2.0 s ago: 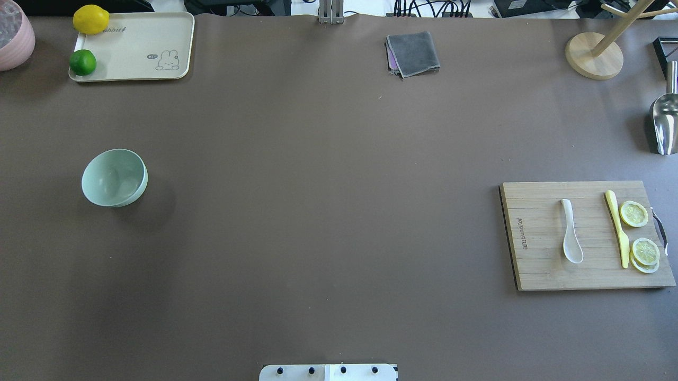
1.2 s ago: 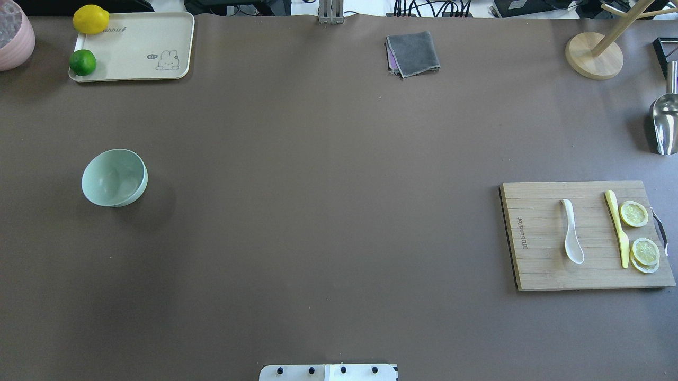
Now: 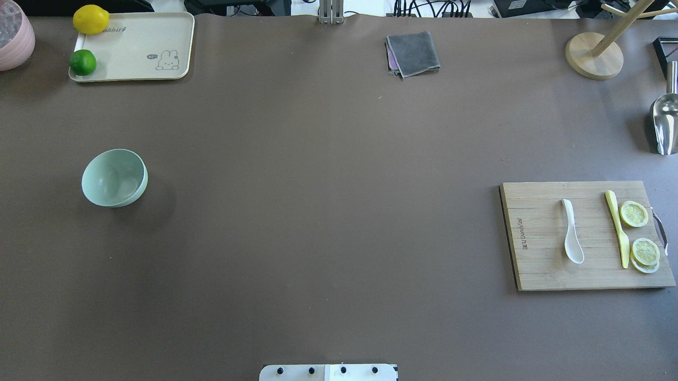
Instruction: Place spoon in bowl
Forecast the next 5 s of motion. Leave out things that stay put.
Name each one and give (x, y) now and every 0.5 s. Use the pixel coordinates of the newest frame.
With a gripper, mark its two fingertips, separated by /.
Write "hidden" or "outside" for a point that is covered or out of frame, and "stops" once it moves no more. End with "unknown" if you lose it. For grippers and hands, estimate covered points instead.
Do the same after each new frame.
mint green bowl: (114, 178) (114, 178) (114, 178) (116, 177) (124, 171) (187, 162) (294, 172) (329, 193) stops
robot's left gripper: outside outside (39, 147)/(72, 157) (63, 162)/(80, 168) (91, 154)/(92, 154) (181, 139)/(182, 140) (272, 170)/(274, 170) (295, 187)/(298, 188) (278, 178)/(304, 180) (119, 114)/(160, 123) outside/(39, 107)
robot's right gripper: outside (663, 147)/outside (618, 158)/(659, 157) (615, 160)/(656, 158) (615, 160)/(656, 158) (614, 159)/(656, 158) (614, 159)/(655, 157) (613, 158)/(654, 156) (611, 158)/(653, 157) (583, 168)/(625, 172) (569, 203)/(609, 207)

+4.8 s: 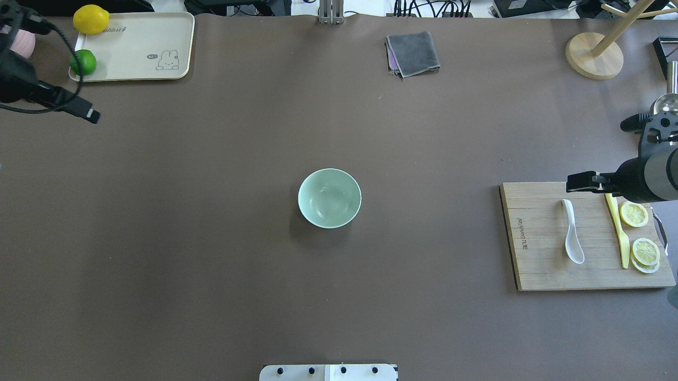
white ceramic spoon: (572, 234) (572, 234) (572, 234) (571, 233) (552, 225) (472, 211) (388, 197) (343, 191) stops
robot's left gripper: (31, 95)/(71, 109) outside/(33, 107) outside/(31, 108) outside/(32, 108) outside/(33, 108) outside/(34, 108) outside/(35, 109) outside/(35, 110) outside/(35, 110) outside/(21, 106) outside
robot's right gripper: (569, 187)/(610, 191) (562, 209)/(599, 214) (558, 213)/(581, 216) (563, 216)/(570, 217) (544, 205)/(551, 206) (457, 177)/(464, 179) (379, 169)/(386, 173) (346, 170)/(354, 175) (335, 154)/(368, 174) (377, 132)/(418, 147) (477, 123)/(523, 124)

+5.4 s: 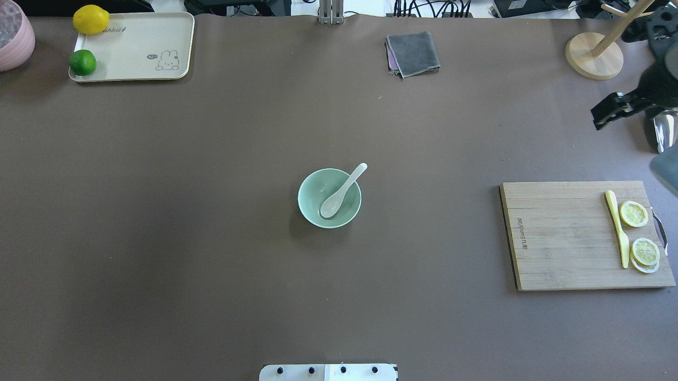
robot's right gripper: (596, 125)/(643, 115) outside outside outside outside outside outside outside outside outside outside

